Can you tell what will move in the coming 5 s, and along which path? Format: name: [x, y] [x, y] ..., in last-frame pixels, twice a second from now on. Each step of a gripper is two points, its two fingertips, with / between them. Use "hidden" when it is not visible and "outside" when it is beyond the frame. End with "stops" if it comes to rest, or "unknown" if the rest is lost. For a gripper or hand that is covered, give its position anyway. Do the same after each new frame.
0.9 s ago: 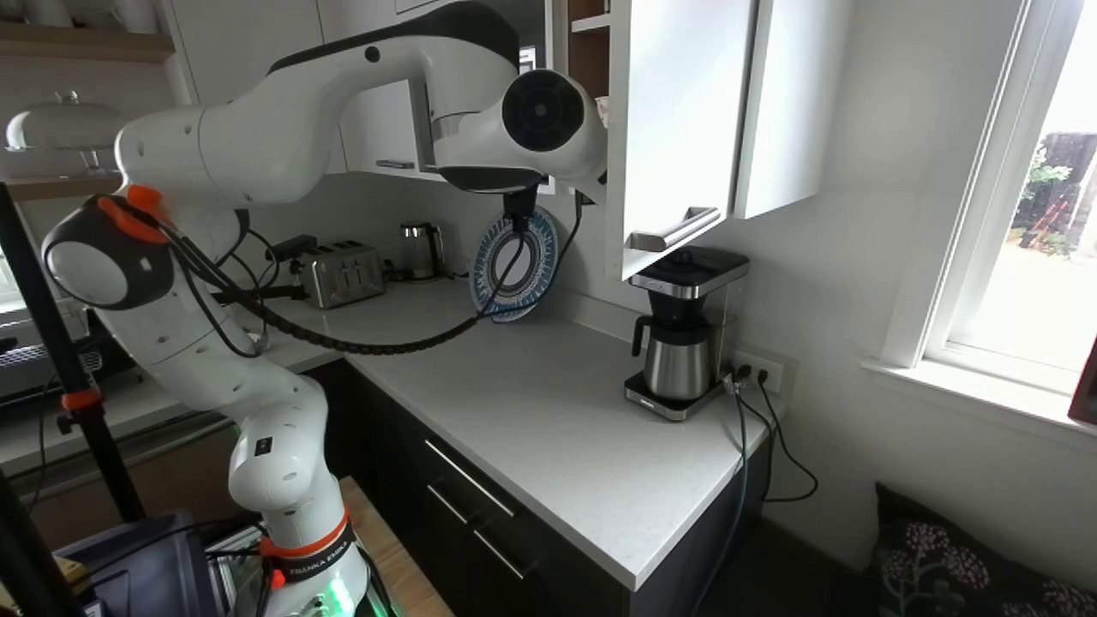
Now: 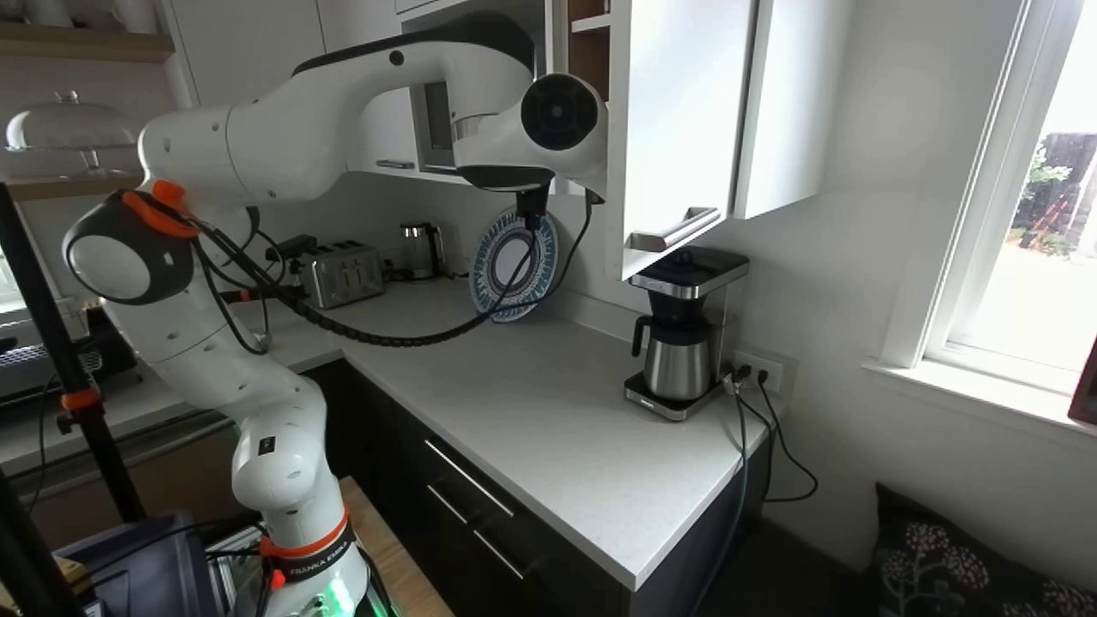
gripper: [601, 176]/[601, 173] [604, 175]/[604, 172] [607, 174]/[607, 171] [609, 175]/[608, 172] [612, 179]/[611, 175] [616, 177]/[616, 174] [619, 179]/[619, 176] [621, 176]/[621, 173] [622, 177]/[621, 173] [621, 190]/[620, 159] [620, 192]/[617, 143]

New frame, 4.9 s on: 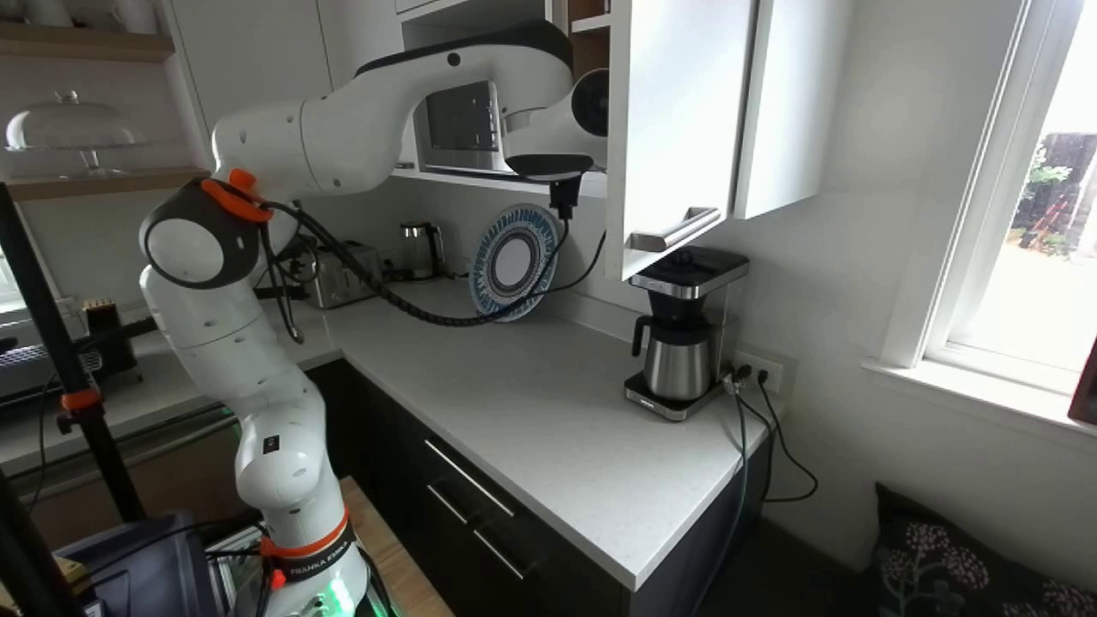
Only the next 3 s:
gripper: [621, 193]/[618, 146] [614, 185]/[610, 135] [597, 184]/[589, 135] [568, 185]/[550, 140] [547, 163]/[514, 133] [532, 121]/[488, 114] [532, 103]/[485, 107]

